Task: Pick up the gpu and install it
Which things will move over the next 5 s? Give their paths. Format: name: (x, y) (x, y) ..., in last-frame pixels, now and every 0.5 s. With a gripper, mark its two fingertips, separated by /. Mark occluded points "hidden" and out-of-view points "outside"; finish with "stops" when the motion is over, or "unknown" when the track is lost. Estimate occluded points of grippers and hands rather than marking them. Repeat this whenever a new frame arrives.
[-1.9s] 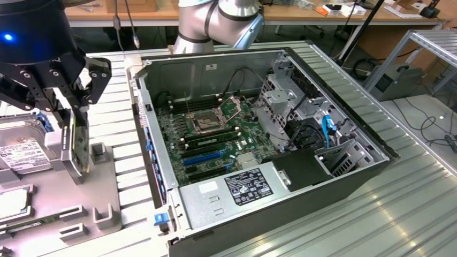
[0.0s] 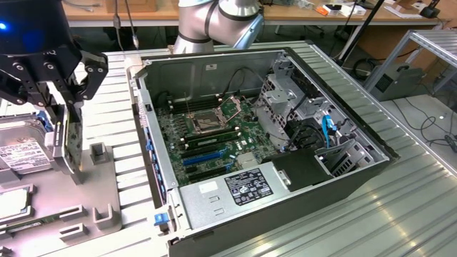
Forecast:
graphics card: (67, 135) (65, 132) (63, 128) (62, 124) (60, 121) (60, 119) (59, 117) (60, 115) (60, 112) (60, 109) (61, 107)
gripper: (76, 117)/(61, 119) (74, 114)/(59, 115) (72, 110)/(57, 111) (70, 106)/(55, 107) (69, 102)/(53, 104) (68, 100)/(52, 102) (68, 98)/(52, 100) (68, 97)/(52, 98) (69, 94)/(52, 95) (69, 90)/(52, 91) (68, 87)/(51, 88)

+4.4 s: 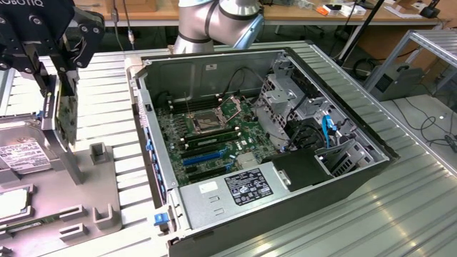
graphics card: (59, 109) (60, 108) (62, 106) (63, 104) (64, 103) (68, 102) (74, 101) (80, 100) (86, 99) (95, 98) (105, 96)
gripper: (69, 91)/(52, 92) (68, 88)/(51, 89) (68, 85)/(51, 86) (69, 84)/(52, 85) (71, 83)/(54, 84) (76, 82)/(59, 83) (83, 81)/(66, 82) (88, 80)/(72, 81) (95, 80)/(79, 81) (103, 79)/(87, 80) (111, 78)/(96, 79)

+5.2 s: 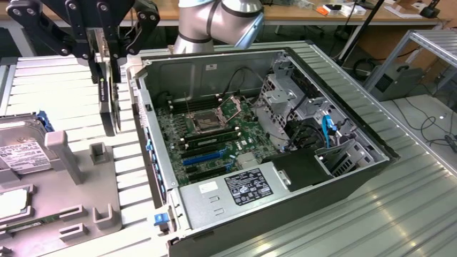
graphics card: (109, 96) (117, 94) (126, 93) (134, 92) (143, 90) (148, 89) (155, 89) (163, 88) (171, 87) (179, 86) (187, 85)
gripper: (115, 78)/(100, 78) (124, 77)/(109, 77) (132, 76)/(118, 76) (139, 75)/(125, 76) (146, 74)/(132, 75) (152, 74)/(139, 74) (159, 73)/(146, 73) (166, 72)/(153, 73) (173, 72)/(160, 72) (181, 71)/(168, 71) (190, 70)/(178, 70)

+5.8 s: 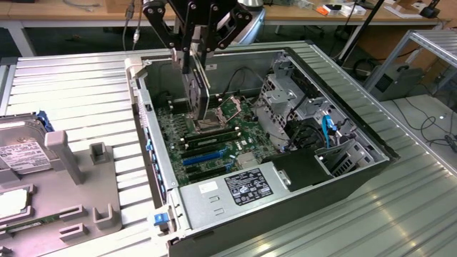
graphics card: (197, 84) (203, 83) (209, 82) (214, 81) (218, 81) (223, 81) (228, 80) (233, 80) (237, 79) (241, 79) (244, 80)
gripper: (198, 69)/(186, 69) (204, 68)/(193, 69) (209, 68)/(197, 68) (214, 67)/(203, 68) (218, 67)/(207, 67) (223, 67)/(212, 67) (228, 67)/(217, 67) (234, 67)/(223, 67) (237, 67)/(227, 67) (241, 67)/(231, 67) (245, 67)/(235, 67)

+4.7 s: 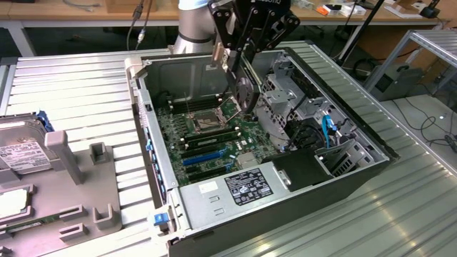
graphics card: (242, 79) (245, 80) (248, 81) (250, 81) (252, 81) (254, 81) (256, 82) (255, 82) (255, 83) (255, 85) (254, 88)
gripper: (243, 67)/(233, 67) (246, 68)/(237, 68) (248, 69)/(238, 69) (249, 70)/(239, 70) (251, 71)/(242, 71) (255, 72)/(246, 72) (258, 70)/(250, 70) (256, 71)/(248, 71) (257, 73)/(248, 73) (256, 75)/(248, 75) (256, 77)/(247, 77)

